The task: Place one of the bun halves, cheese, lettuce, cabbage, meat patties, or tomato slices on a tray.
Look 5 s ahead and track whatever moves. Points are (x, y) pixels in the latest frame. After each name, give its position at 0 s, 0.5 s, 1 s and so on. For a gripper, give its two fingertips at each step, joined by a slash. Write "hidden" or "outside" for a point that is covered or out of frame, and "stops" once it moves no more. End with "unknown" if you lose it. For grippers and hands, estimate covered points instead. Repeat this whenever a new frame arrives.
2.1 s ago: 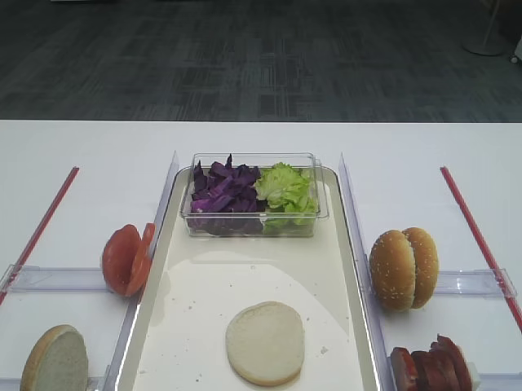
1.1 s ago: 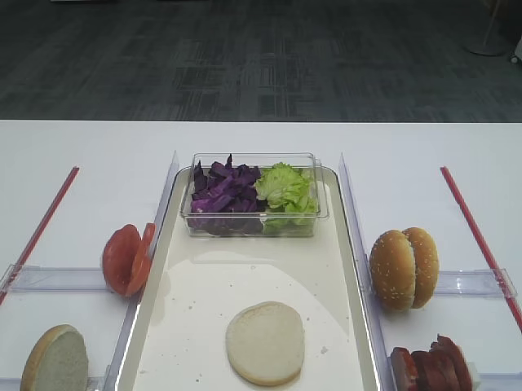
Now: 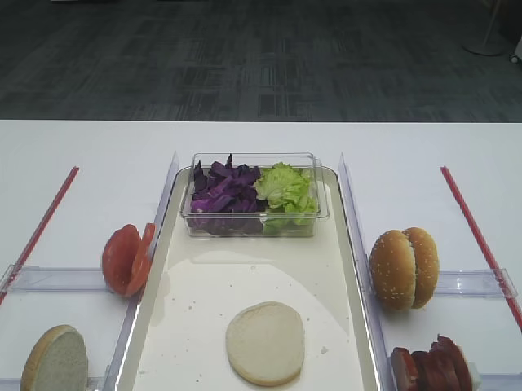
robot's right gripper: outside outside (496, 132)/outside (457, 112)/(500, 112) (435, 126)/(474, 127) (428, 146)/(466, 147) (411, 148)/(448, 148) (374, 152)/(410, 151) (328, 147)/(362, 141) (288, 166)/(321, 157) (268, 186)/(300, 176)

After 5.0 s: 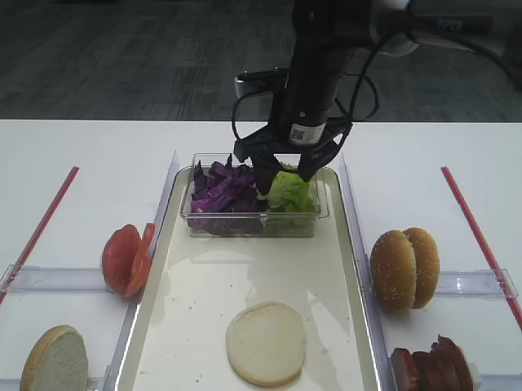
robot's right gripper: (268, 186)/(300, 176) (270, 195)/(302, 184) (273, 196)/(303, 184) (275, 193)/(305, 181) (279, 193)/(304, 182) (280, 199)/(304, 188) (283, 198)/(302, 189) (284, 198)/(301, 190) (287, 196)/(298, 191) (290, 194)/(295, 192) (288, 184)/(290, 183)

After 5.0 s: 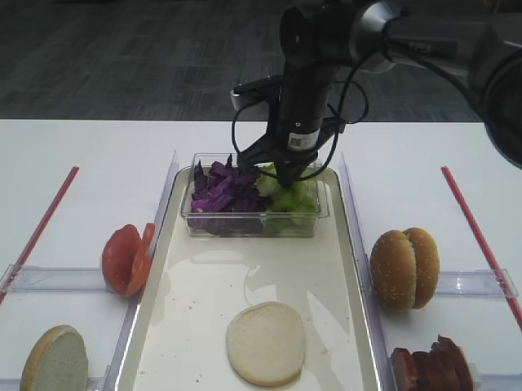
green lettuce leaf: (281, 182) (281, 182) (281, 181) (284, 177) (285, 175) (284, 168) (276, 151) (272, 152) (286, 178) (298, 213) (281, 254)
robot's right gripper: (288, 183)/(290, 182) (288, 183)/(290, 182) (289, 180)/(291, 179) (288, 165)/(289, 164) (288, 161)/(289, 161) (290, 148)/(292, 147) (276, 133)/(277, 132) (269, 127)/(271, 126) (295, 152)/(297, 151) (301, 196)/(303, 194) (274, 240)/(276, 238)

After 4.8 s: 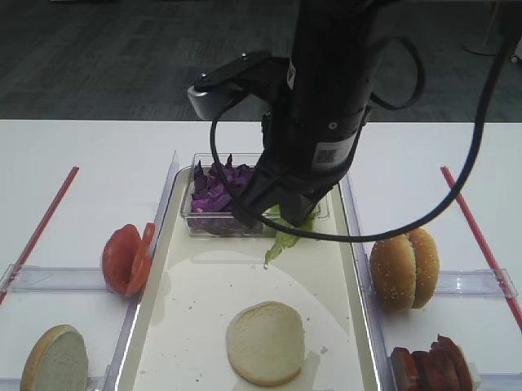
green lettuce leaf: (290, 231) (271, 278) (266, 300) (267, 306) (267, 305) (266, 298) (266, 296) (267, 299) (268, 307) (269, 316) (271, 324)
robot's right gripper: (291, 218)/(292, 216) (271, 261)/(272, 259) (261, 285)/(263, 283) (256, 304)/(257, 302) (259, 314)/(260, 312) (242, 299)/(243, 297) (241, 299)/(242, 296) (246, 302)/(247, 300) (249, 309)/(250, 307) (255, 320)/(256, 317) (264, 336)/(266, 333)

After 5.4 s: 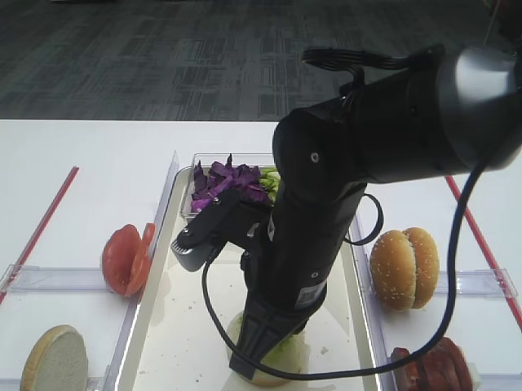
robot's right gripper: (267, 338)/(268, 336) (268, 339)/(270, 335) (266, 344)/(273, 330) (258, 339)/(271, 315) (251, 304)/(266, 277) (271, 223)/(288, 205) (346, 161)/(366, 151) (434, 138)/(458, 133) (461, 135)/(485, 131) (471, 144)/(497, 141) (504, 146)/outside

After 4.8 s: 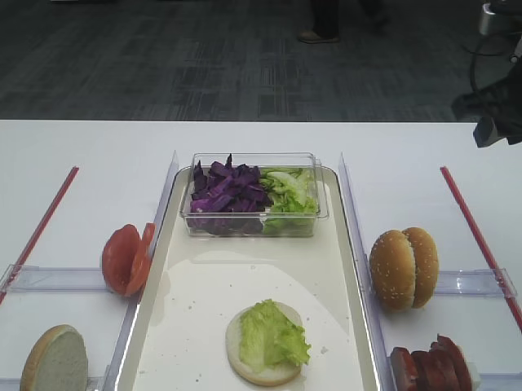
robot's right gripper: (487, 138)/(514, 135) outside outside outside outside outside stops

